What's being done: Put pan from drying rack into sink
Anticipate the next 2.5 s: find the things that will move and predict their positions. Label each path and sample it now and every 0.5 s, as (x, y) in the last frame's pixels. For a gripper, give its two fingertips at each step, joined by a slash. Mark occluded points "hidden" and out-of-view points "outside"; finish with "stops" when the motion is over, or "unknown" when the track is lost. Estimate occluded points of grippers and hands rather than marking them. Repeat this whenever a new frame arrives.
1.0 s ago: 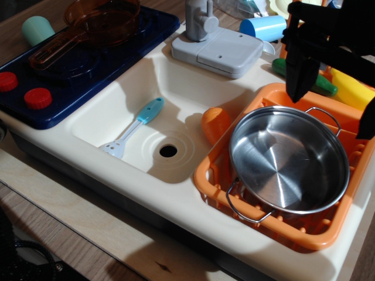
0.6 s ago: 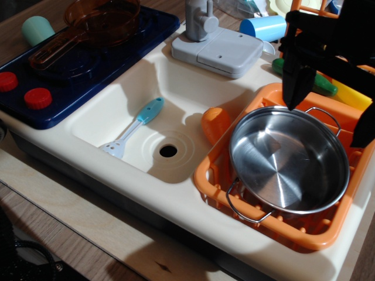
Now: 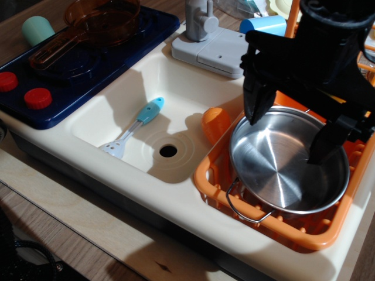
silver two-handled pan: (288, 163) (288, 163) (288, 163) (288, 161) (287, 151) (244, 102)
black robot gripper: (252, 124)/(313, 163) (221, 126)/(276, 160) (213, 135)/(264, 165) (216, 142)/(253, 163) (226, 137)/(234, 140) (187, 85)/(196, 89)

